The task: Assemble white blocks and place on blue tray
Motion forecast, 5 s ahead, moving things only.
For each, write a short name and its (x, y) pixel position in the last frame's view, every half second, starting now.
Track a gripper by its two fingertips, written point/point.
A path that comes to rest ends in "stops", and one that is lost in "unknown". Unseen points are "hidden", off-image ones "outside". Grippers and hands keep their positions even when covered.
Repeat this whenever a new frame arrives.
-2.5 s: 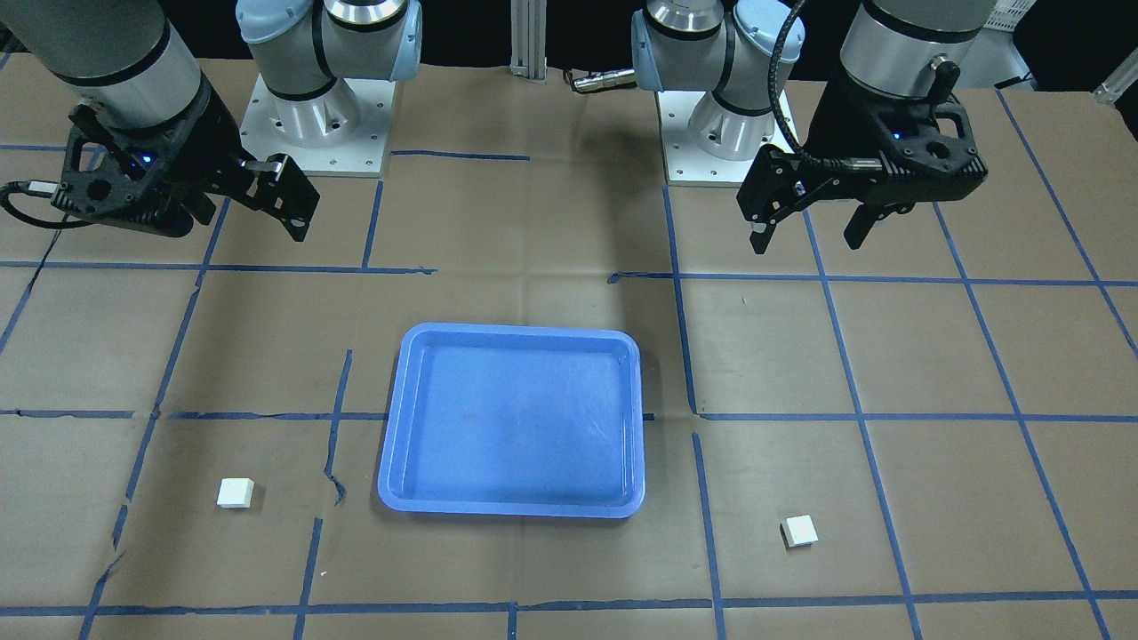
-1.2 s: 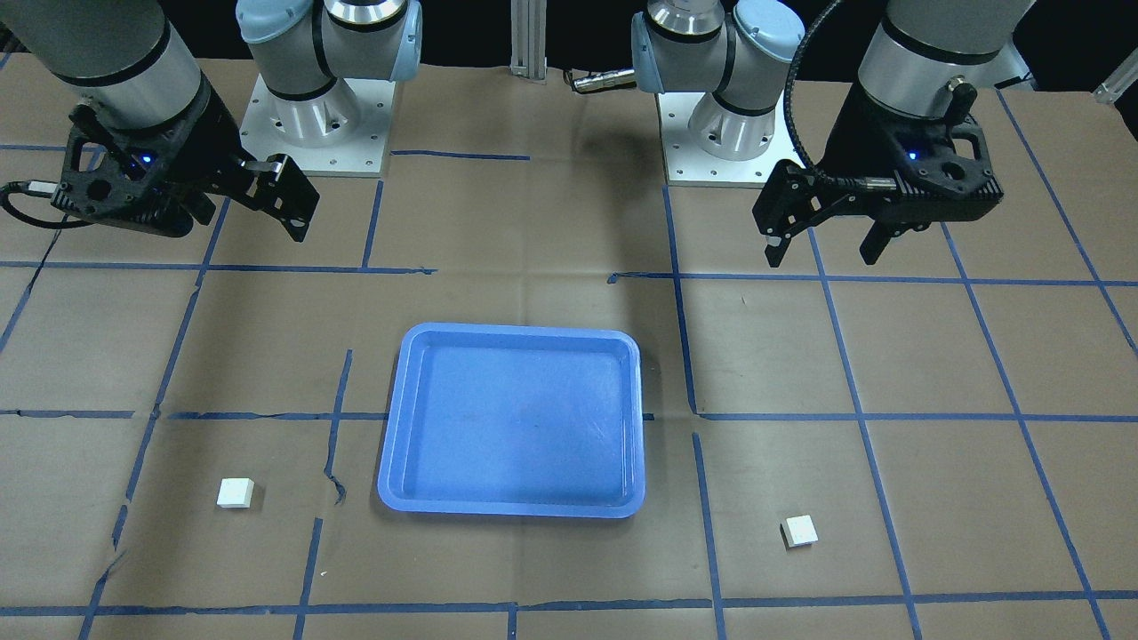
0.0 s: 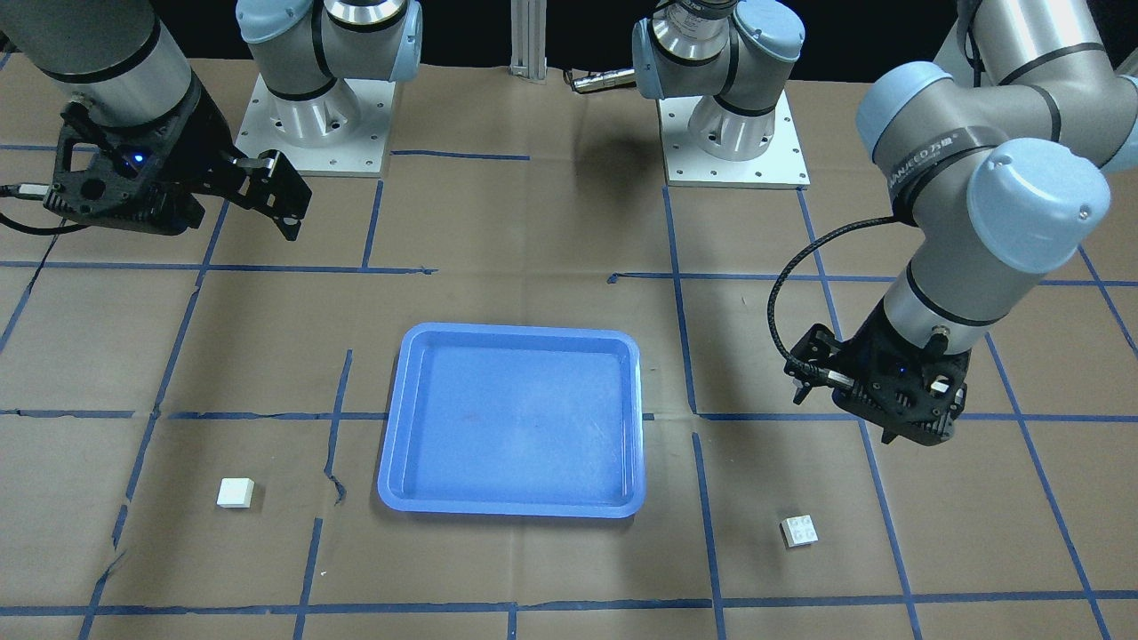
white block: (798, 532) (798, 532) (798, 532) (798, 532) (798, 532) (798, 532) (799, 529) (799, 525) (800, 521) (732, 493) (618, 448)
robot's left gripper: (881, 436)/(802, 400) (891, 499)/(828, 439) (883, 530)/(835, 461) (861, 546)/(824, 477) (839, 567)/(804, 499) (823, 571)/(791, 505) (816, 567)/(789, 508) (805, 553)/(793, 525) (811, 545)/(799, 519) (748, 520)/(740, 493) (615, 467)/(615, 440)
robot's right gripper: (293, 234)/(205, 223) (246, 245)/(153, 246) (172, 257)/(75, 279) (97, 272)/(2, 317) (50, 311)/outside (24, 338)/outside (61, 358)/(4, 434) (123, 402)/(89, 479) (171, 430)/(149, 504) (202, 453)/(184, 524) (231, 454)/(214, 523)

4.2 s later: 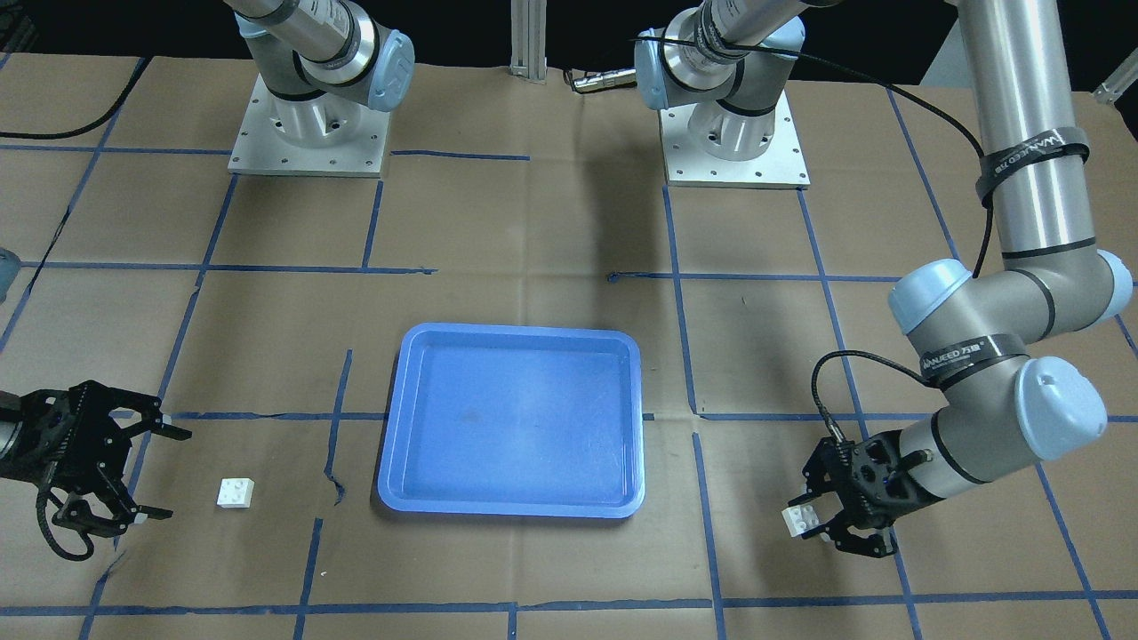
white block: (800, 519) (686, 475) (600, 440) (573, 425) (547, 411) (527, 404) (524, 404) (528, 405) stops
white block: (235, 492) (235, 492) (235, 492) (235, 492) (235, 492) (235, 489) (227, 484) (214, 479) (259, 436) (309, 392) (365, 375)
robot's left gripper: (800, 535)/(789, 508) (692, 502)/(688, 475) (584, 446)/(585, 421) (539, 418)/(541, 395) (534, 417)/(535, 394) (523, 414)/(523, 391) (520, 415)/(521, 393) (527, 417)/(527, 394) (533, 419)/(532, 373) (594, 366)/(586, 302) (669, 296)/(644, 231)
robot's right gripper: (187, 439)/(168, 512) (211, 457)/(193, 528) (240, 454)/(223, 522) (245, 454)/(228, 521) (248, 464)/(237, 511) (244, 474)/(238, 502) (238, 478)/(231, 505) (223, 470)/(213, 498) (246, 413)/(238, 441) (307, 373)/(301, 399) (369, 365)/(367, 389)

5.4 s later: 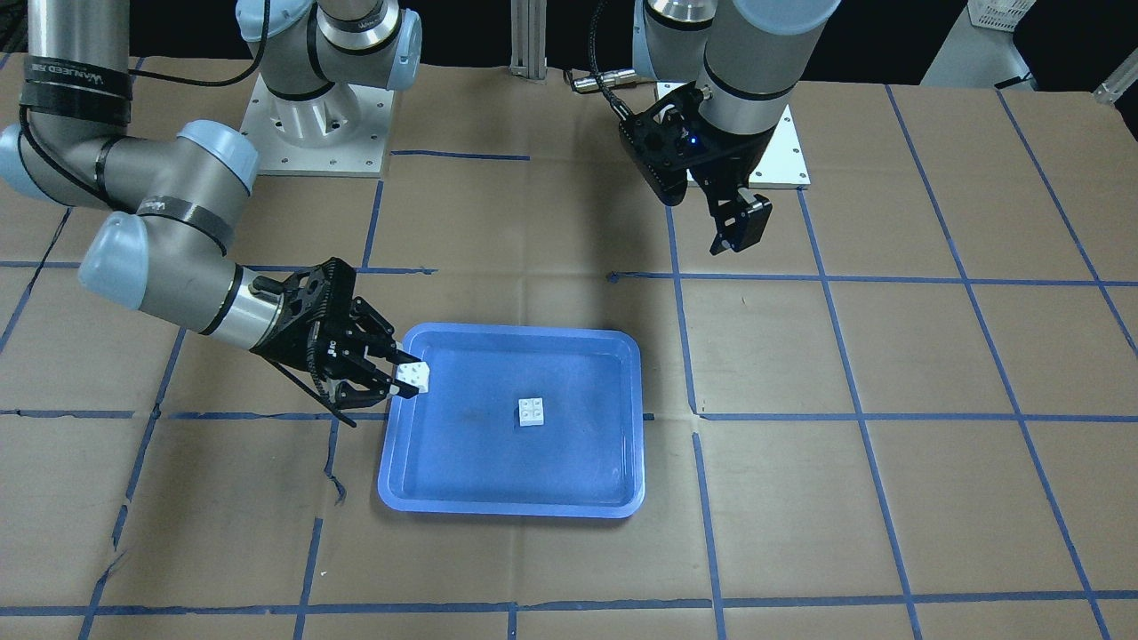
white block: (413, 377) (447, 386) (467, 395) (487, 404) (495, 407) (496, 409) (498, 414) (503, 412) stops
robot's left gripper: (715, 249)/(672, 191) (761, 213)/(691, 174) (793, 205)/(707, 194) (802, 206)/(717, 207) (806, 211)/(723, 212) stops
robot's right gripper: (419, 368)/(416, 392) (461, 387)/(459, 411) (483, 399)/(480, 422) (495, 397)/(493, 420) (501, 396)/(499, 419) (501, 396)/(499, 419) (503, 402)/(500, 425) (513, 401)/(511, 424) (515, 399)/(514, 422) (515, 387)/(510, 432) (508, 381)/(497, 441)

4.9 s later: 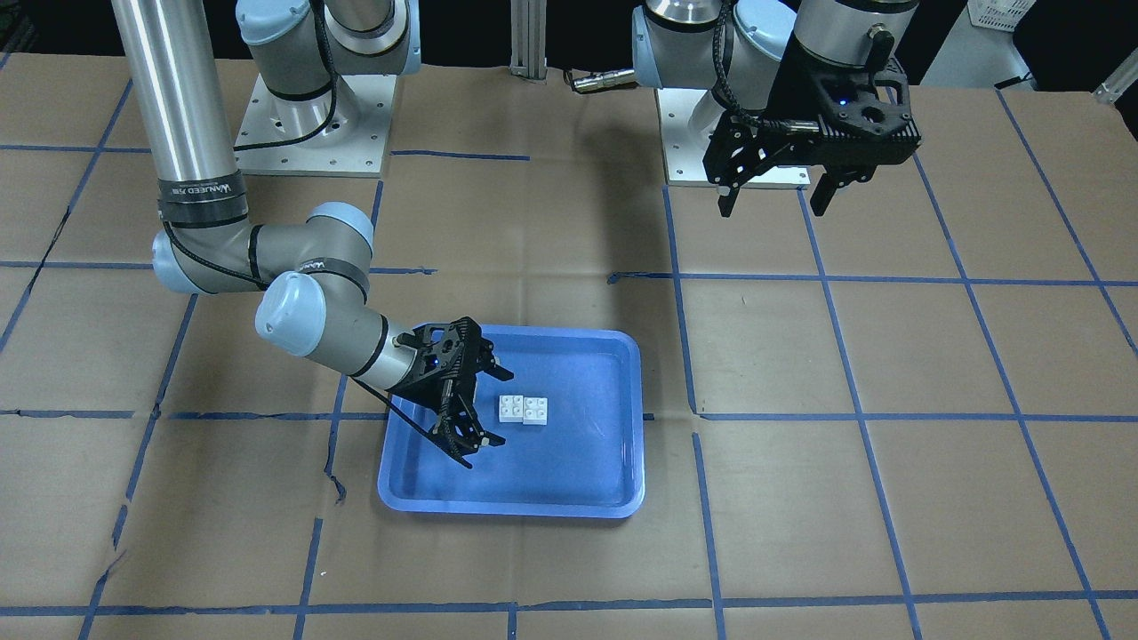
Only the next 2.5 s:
robot's right gripper: (511, 380)/(501, 440) (488, 385)/(459, 446) (428, 391)/(368, 437) (370, 351)/(293, 369) (337, 287)/(254, 282) (324, 235)/(236, 227)

